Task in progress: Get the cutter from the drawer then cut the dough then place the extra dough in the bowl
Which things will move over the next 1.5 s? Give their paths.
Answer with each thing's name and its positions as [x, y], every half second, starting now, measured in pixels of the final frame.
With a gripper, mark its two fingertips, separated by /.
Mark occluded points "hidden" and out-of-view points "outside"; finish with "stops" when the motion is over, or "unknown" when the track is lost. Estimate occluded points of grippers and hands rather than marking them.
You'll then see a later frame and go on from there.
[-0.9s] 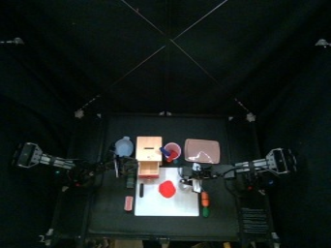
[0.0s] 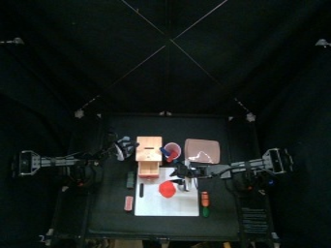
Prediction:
left gripper: [139, 144]/[139, 145] [137, 134]/[136, 136] [149, 131]/[149, 134] [150, 133]/[149, 136]
right gripper: [170, 176]/[169, 181] [156, 176]/[156, 181] [149, 174]/[149, 180] [148, 170]/[148, 175]

